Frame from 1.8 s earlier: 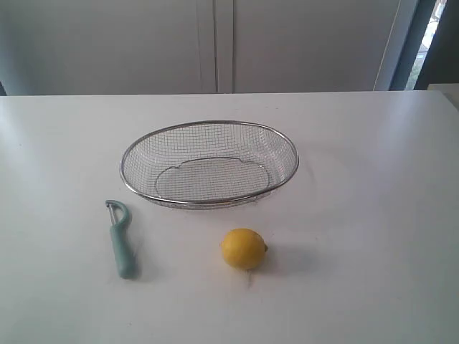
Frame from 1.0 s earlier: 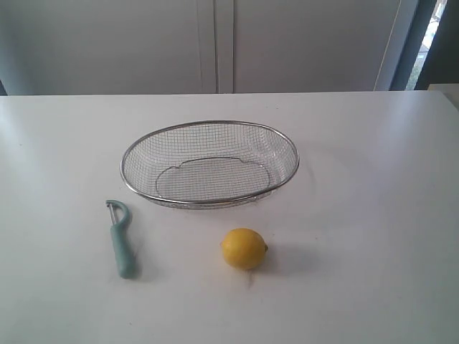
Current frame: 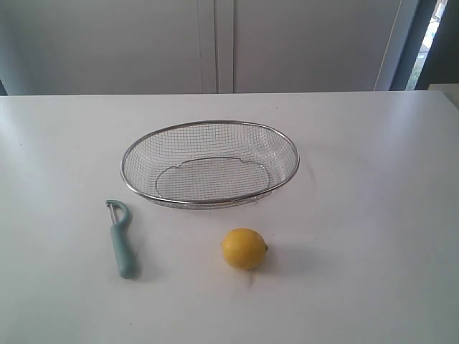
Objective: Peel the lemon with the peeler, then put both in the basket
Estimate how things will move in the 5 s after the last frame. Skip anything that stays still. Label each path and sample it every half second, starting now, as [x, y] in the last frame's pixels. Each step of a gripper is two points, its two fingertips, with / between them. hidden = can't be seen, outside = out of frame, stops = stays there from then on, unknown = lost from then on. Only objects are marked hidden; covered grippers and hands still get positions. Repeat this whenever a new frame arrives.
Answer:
robot's right gripper: outside outside outside outside outside outside outside outside [384, 207]/[384, 207] [306, 188]/[306, 188] [195, 190]/[195, 190]

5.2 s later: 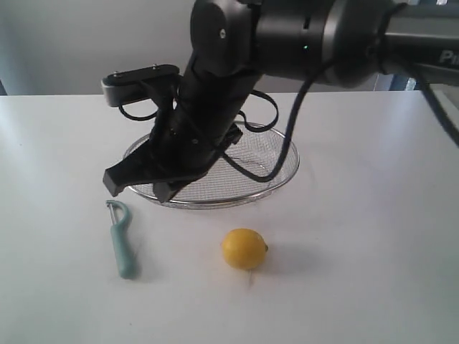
teal peeler: [121, 239] [121, 239] [121, 239] [121, 239] [121, 239] [121, 239] [121, 239] [121, 239] [120, 237] [116, 230] [113, 223]
robot's right gripper: [162, 195]/[162, 195] [107, 213]/[107, 213] [72, 219]/[72, 219] [90, 226]/[90, 226] [107, 242]/[124, 234] [99, 246]/[130, 234] [103, 243]/[134, 232] [104, 246]/[135, 235] [108, 248]/[133, 240] [111, 246]/[128, 240] [105, 235]/[123, 230]

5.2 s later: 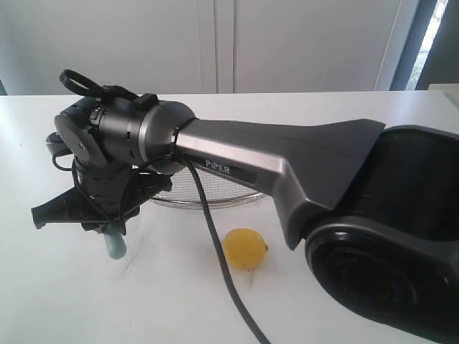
teal peeler: [111, 221] [106, 207] [110, 191] [146, 171] [189, 150] [241, 155] [292, 160] [305, 162] stops
robot's right gripper: [102, 227]/[120, 221] [94, 211]/[113, 206] [95, 200]/[115, 196] [131, 177]/[150, 174] [179, 155]/[197, 153] [217, 157]/[235, 155] [281, 158]/[299, 159] [297, 161]/[315, 164] stops

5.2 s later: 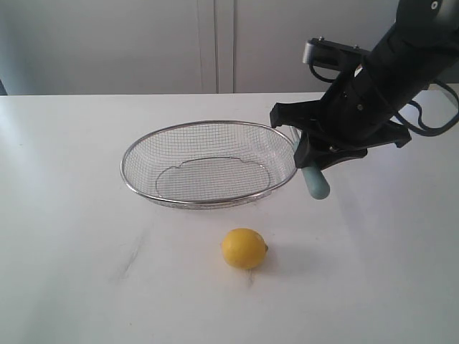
teal peeler: [307, 163] [307, 163] [307, 163] [306, 162] [304, 162] [302, 161] [301, 161] [301, 161] [305, 164] [318, 176] [318, 173]
robot's left gripper: outside outside outside outside outside outside outside [51, 204]/[54, 205] [144, 208]/[146, 209] [180, 206]/[181, 207] [224, 213]/[225, 215]
robot's right gripper: [297, 161]/[315, 164] [297, 161]/[315, 164] [297, 161]/[315, 164] [296, 161]/[314, 164] [289, 160]/[307, 164] [289, 159]/[307, 163] [289, 159]/[307, 162] [290, 161]/[307, 164] [294, 162]/[311, 164] [306, 174]/[324, 174] [304, 173]/[321, 174]

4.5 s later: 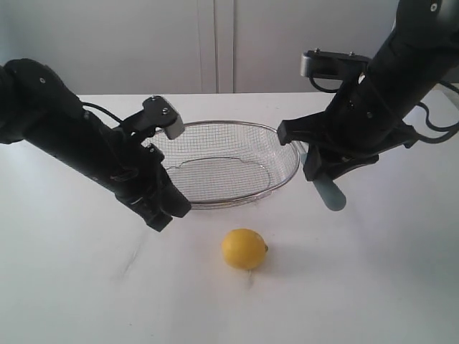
teal peeler: [318, 176] [318, 173] [324, 167] [327, 161] [326, 157] [326, 156] [325, 155] [323, 148] [323, 145] [323, 147] [324, 149]
yellow lemon: [244, 249] [244, 249] [244, 249] [244, 249] [245, 249] [246, 250] [245, 250] [249, 236] [248, 220] [240, 191] [209, 150]
robot's left gripper: [180, 206]/[181, 207] [224, 213]/[225, 215] [237, 215]/[244, 244] [236, 220]/[243, 268] [243, 224]/[250, 271] [240, 229]/[247, 276] [241, 234]/[246, 275] [245, 220]/[251, 262] [240, 203]/[253, 244] [235, 180]/[252, 221] [192, 147]/[213, 174]
robot's right gripper: [306, 174]/[324, 174] [304, 173]/[321, 174] [316, 167]/[333, 169] [315, 163]/[332, 165] [314, 156]/[331, 159] [314, 155]/[331, 157] [314, 155]/[331, 157] [312, 147]/[329, 149] [312, 144]/[329, 146] [312, 145]/[329, 147] [312, 147]/[329, 150]

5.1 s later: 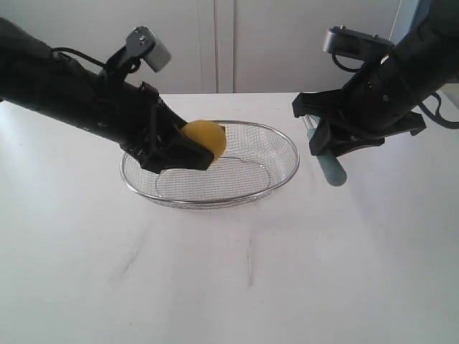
teal peeler: [324, 149] [318, 150] [278, 143] [238, 149] [214, 139] [214, 137] [216, 118] [216, 115] [212, 136] [212, 135] [214, 124]
yellow lemon: [202, 142] [181, 93] [181, 93] [177, 90] stops
robot's left gripper: [188, 136]/[208, 161] [175, 96]/[189, 113] [176, 93]/[188, 115] [170, 88]/[185, 111] stops
robot's right gripper: [312, 148]/[329, 150] [305, 148]/[321, 150] [267, 143]/[281, 148] [230, 151]/[242, 157] [205, 136]/[217, 145] [205, 134]/[216, 143] [208, 115]/[221, 123] [213, 108]/[226, 116] [205, 146]/[216, 154] [203, 139]/[214, 148] [206, 118]/[218, 128]

